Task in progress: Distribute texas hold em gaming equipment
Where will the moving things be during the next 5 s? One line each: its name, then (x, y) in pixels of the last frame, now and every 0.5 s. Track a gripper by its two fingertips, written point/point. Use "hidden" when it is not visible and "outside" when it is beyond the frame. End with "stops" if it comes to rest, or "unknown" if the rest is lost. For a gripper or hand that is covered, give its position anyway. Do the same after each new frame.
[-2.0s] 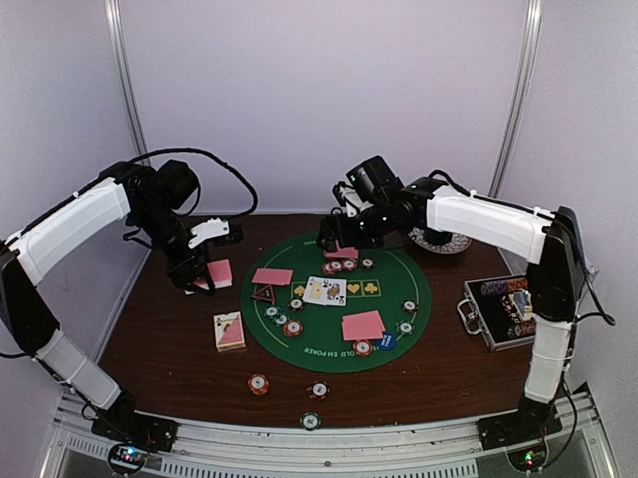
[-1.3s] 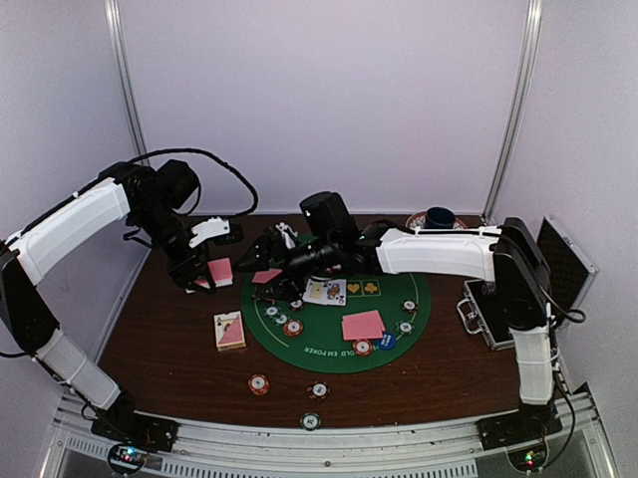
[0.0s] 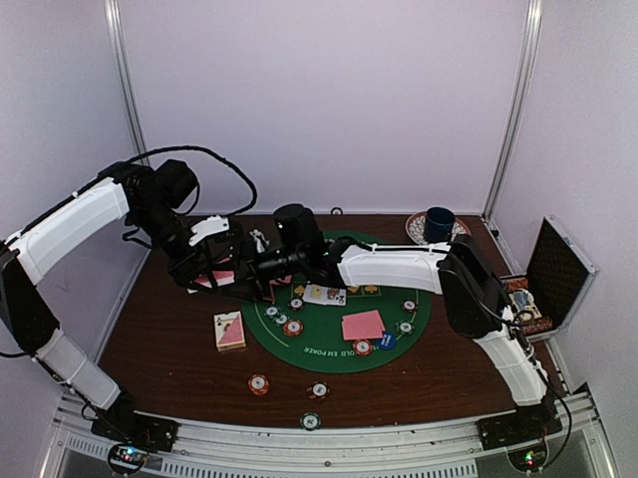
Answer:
red-backed number card: (213, 272) (218, 271) (230, 270) (234, 266) (296, 246) (345, 255) hidden hidden hidden hidden (357, 293)
robot's right gripper: (207, 269)/(222, 293) (216, 269)/(227, 287) (228, 264)/(237, 280) (240, 263)/(241, 264) (292, 242)/(292, 242) (350, 255)/(350, 255) (350, 270)/(350, 269) (351, 283)/(351, 283) (349, 303)/(356, 280) (342, 297)/(358, 266) (317, 237)/(350, 228)

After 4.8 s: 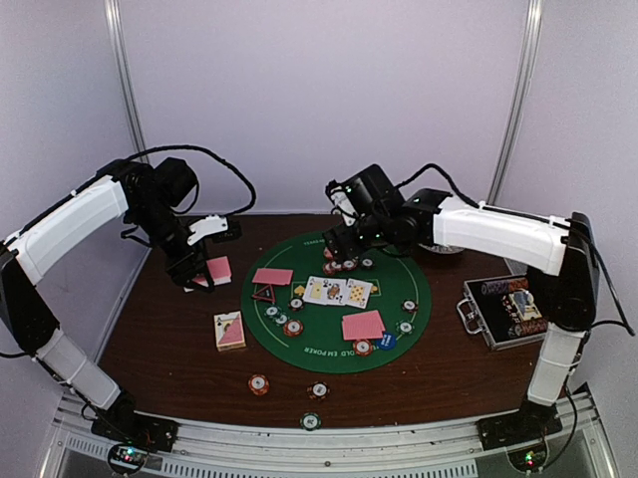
red-backed playing card: (211, 271) (211, 271) (212, 271) (212, 271) (212, 271) (215, 272) (222, 272) (227, 271) (228, 268) (260, 261) (320, 264)
robot's right gripper: (327, 247)/(359, 230) (274, 250)/(298, 263) (243, 260)/(262, 282) (224, 260)/(240, 283) (212, 264)/(227, 289) (211, 271)/(224, 292) (223, 269)/(233, 287) (227, 267)/(232, 276) (235, 265)/(235, 265) (264, 258)/(264, 258) (332, 248)/(332, 248)

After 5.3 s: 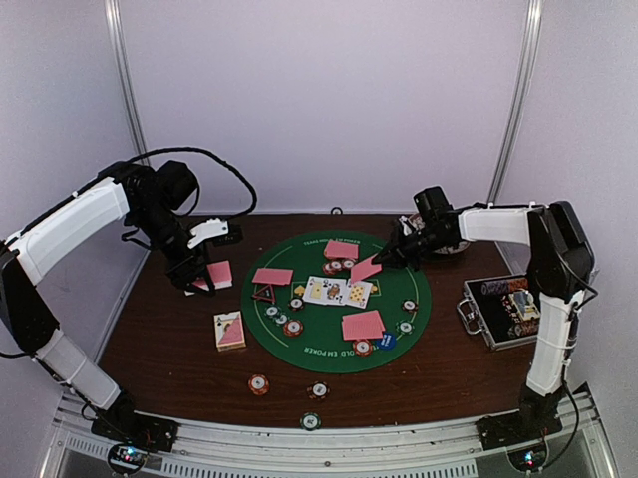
red-backed playing card: (366, 268) (376, 281) stops
red-backed playing card: (211, 274) (211, 274) (211, 274) (211, 274) (212, 274) (213, 274) (214, 273) (214, 272) (228, 270) (229, 268) (235, 265)
robot's right gripper: (372, 263)/(372, 263) (386, 277)/(386, 277) (387, 277)/(390, 279) (387, 271)/(401, 276) (315, 251)/(336, 264) (242, 262)/(259, 283) (217, 261)/(231, 284) (213, 272)/(225, 293) (227, 269)/(236, 285) (232, 262)/(236, 270) (243, 264)/(243, 264)

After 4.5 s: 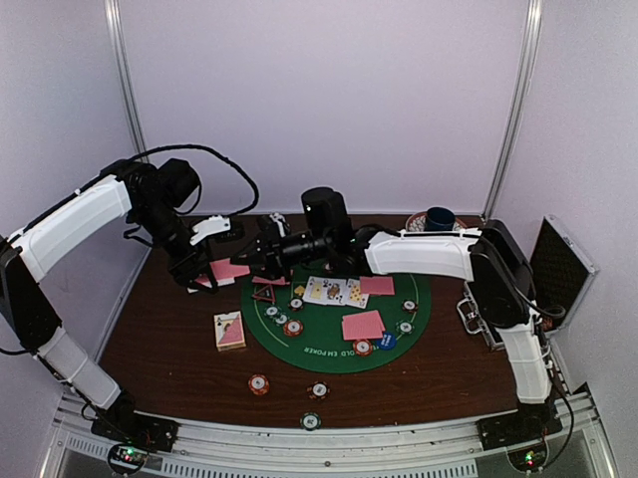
red-backed card deck: (212, 275) (211, 275) (210, 276) (208, 279) (204, 282) (201, 285) (187, 304) (183, 320) (186, 328) (188, 331) (189, 335)
red-backed playing card: (229, 268) (235, 265) (295, 257) (364, 273) (379, 284) (381, 292) stops
robot's left gripper: (214, 271)/(216, 291) (213, 271)/(215, 291) (211, 272)/(214, 293) (209, 275)/(212, 296) (208, 278)/(211, 299) (200, 280)/(204, 299) (181, 301)/(187, 319) (181, 314)/(187, 332) (185, 323)/(190, 342) (187, 323)/(193, 350) (183, 268)/(200, 290)
robot's right gripper: (233, 261)/(236, 268) (245, 264)/(245, 264) (303, 252)/(303, 252) (384, 267)/(384, 267) (389, 290)/(389, 290) (390, 286)/(394, 289) (393, 283)/(406, 290) (396, 263)/(409, 270) (396, 264)/(410, 272) (395, 260)/(416, 271) (421, 230)/(454, 240)

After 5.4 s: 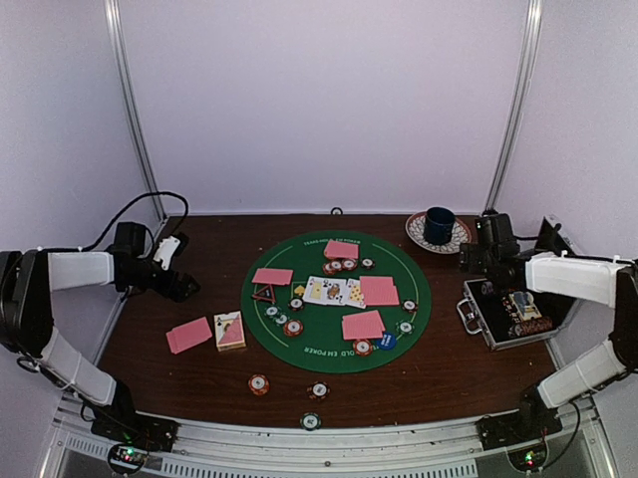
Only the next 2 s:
robot's left gripper: (176, 274)/(199, 287) (179, 271)/(204, 282) (167, 274)/(195, 282) stops
robot's right gripper: (468, 252)/(504, 254) (488, 266)/(523, 270) (478, 262)/(512, 264) stops

